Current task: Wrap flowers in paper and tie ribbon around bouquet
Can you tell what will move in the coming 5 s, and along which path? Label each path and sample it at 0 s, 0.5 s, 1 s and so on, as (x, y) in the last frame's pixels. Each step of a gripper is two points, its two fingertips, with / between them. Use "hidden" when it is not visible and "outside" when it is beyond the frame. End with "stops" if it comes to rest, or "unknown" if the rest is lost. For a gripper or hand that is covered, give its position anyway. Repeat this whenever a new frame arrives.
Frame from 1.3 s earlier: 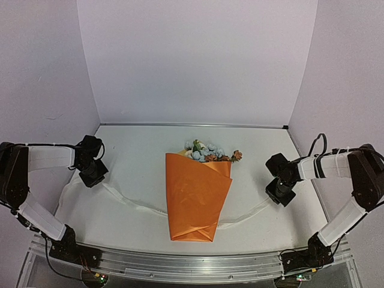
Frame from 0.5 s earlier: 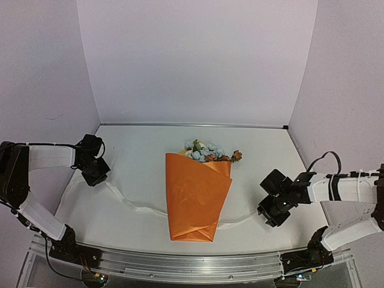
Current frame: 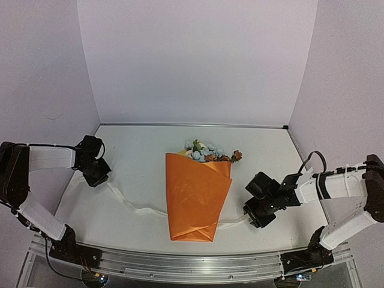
white ribbon: (155, 211) (158, 204) (161, 198) (163, 192) (170, 192) (176, 193) (180, 193) (182, 193) (183, 193) (184, 193) (192, 191)
left gripper: (107, 178)/(106, 180) (107, 177)/(106, 179) (107, 176)/(106, 178) (107, 175)/(106, 176) (111, 168)/(109, 170) (115, 161)/(113, 163) (118, 156)/(116, 158) (118, 156)/(116, 159) (118, 157)/(116, 159) (116, 158)/(114, 160) (149, 140)/(148, 143)
right gripper: (244, 212)/(250, 221) (245, 206)/(250, 213) (246, 200)/(249, 205) (247, 194)/(249, 197) (257, 191)/(263, 198) (267, 188)/(277, 199) (274, 185)/(287, 200) (277, 183)/(289, 198) (279, 181)/(290, 196) (282, 186)/(287, 191) (279, 179)/(282, 181)

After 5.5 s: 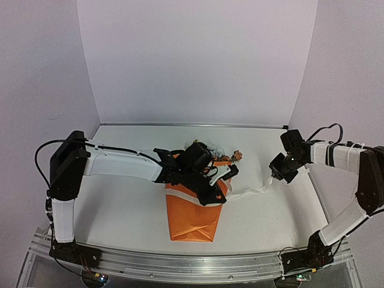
white ribbon: (229, 194) (231, 196) (228, 193) (224, 193) (217, 194) (215, 194) (215, 194) (216, 194) (216, 193) (217, 195) (218, 197)
left gripper: (226, 200)/(223, 203) (227, 203)/(224, 206) (212, 175)/(206, 180) (199, 159)/(191, 165) (186, 157)/(178, 162) (186, 159)/(176, 164) (194, 167)/(184, 169) (207, 184)/(198, 188) (200, 184)/(195, 187) (192, 180)/(188, 182) (198, 180)/(195, 181)
right gripper: (272, 175)/(274, 178) (268, 174)/(271, 176) (251, 160)/(253, 163) (236, 159)/(242, 161) (223, 175)/(237, 175) (236, 196)/(253, 192) (244, 196)/(258, 193) (247, 200)/(261, 198) (253, 201)/(265, 200) (265, 203)/(279, 204) (253, 185)/(270, 193)

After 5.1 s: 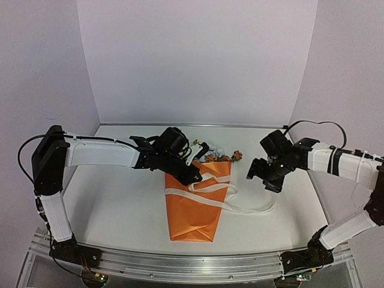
left gripper: (202, 180)/(199, 182) (204, 183)/(201, 185) (205, 184)/(202, 186) (204, 185)/(201, 187) (200, 187)/(197, 189) (191, 188)/(188, 190) (182, 190)/(179, 192) (178, 191)/(175, 193) (175, 191)/(172, 193) (173, 188)/(170, 191) (172, 186)/(169, 189)
right gripper: (247, 178)/(265, 188) (222, 170)/(231, 184) (212, 171)/(217, 187) (213, 176)/(217, 187) (211, 176)/(213, 180) (207, 174)/(210, 177) (204, 172)/(207, 174) (199, 188)/(202, 190) (193, 202)/(196, 204) (187, 206)/(189, 207) (190, 212)/(192, 213)

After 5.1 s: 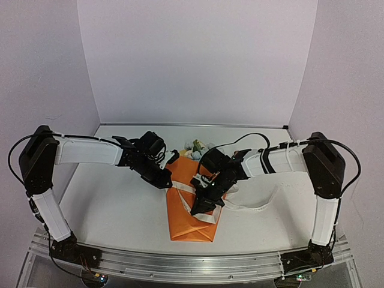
left gripper: (172, 186)/(169, 188) (172, 185)/(169, 188) (172, 185)/(170, 187) (173, 184)/(170, 186) (174, 183)/(171, 186) (172, 185)/(170, 188) (172, 186)/(170, 188) (172, 185)/(169, 188) (173, 187)/(170, 189) (171, 184)/(167, 187) (158, 166)/(148, 174)
right gripper: (191, 213)/(193, 215) (192, 211)/(194, 213) (193, 209)/(196, 210) (194, 207)/(197, 209) (196, 207)/(199, 209) (194, 202)/(197, 204) (195, 201)/(198, 203) (196, 202)/(198, 203) (185, 198)/(188, 200) (180, 196)/(183, 197) (179, 196)/(181, 197)

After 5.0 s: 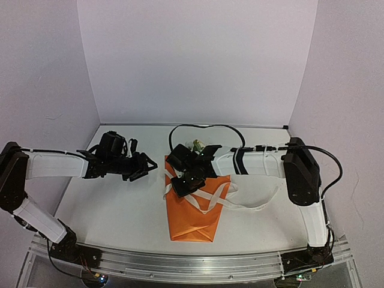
white ribbon: (214, 198) (214, 198) (214, 198) (210, 195) (205, 193) (202, 191) (198, 189) (197, 189) (193, 189) stops
left gripper: (158, 166)/(148, 174) (168, 170)/(161, 178) (167, 172)/(166, 175) (160, 167)/(158, 170) (151, 162)/(149, 164) (142, 159)/(140, 161) (133, 156)/(131, 158) (128, 158)/(126, 161) (115, 164)/(112, 167) (109, 170)/(104, 176) (109, 175)/(102, 185)
right gripper: (179, 196)/(181, 197) (179, 198)/(182, 199) (180, 198)/(182, 199) (201, 203)/(207, 200) (223, 203)/(231, 202) (240, 202)/(251, 205) (257, 200)/(271, 207) (262, 204)/(269, 209) (271, 201)/(275, 204) (273, 195)/(280, 199) (271, 190)/(283, 195)

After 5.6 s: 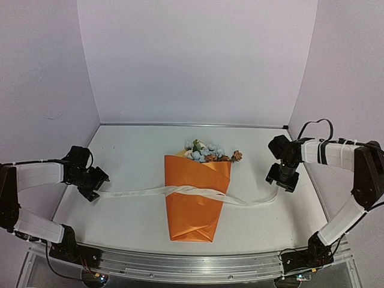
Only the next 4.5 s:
left gripper: (109, 181)/(99, 196) (126, 179)/(118, 198) (144, 178)/(137, 200) (154, 180)/(151, 200) (163, 181)/(162, 199) (165, 183)/(163, 196) (166, 185)/(164, 193) (167, 187)/(165, 191) (167, 190)/(166, 193) (166, 191)/(164, 194)
right gripper: (268, 183)/(286, 191) (266, 184)/(285, 196) (264, 185)/(284, 201) (266, 184)/(283, 202) (267, 183)/(283, 202) (258, 188)/(273, 205) (249, 193)/(264, 208) (240, 196)/(253, 210) (230, 193)/(239, 208) (235, 199)/(237, 203)

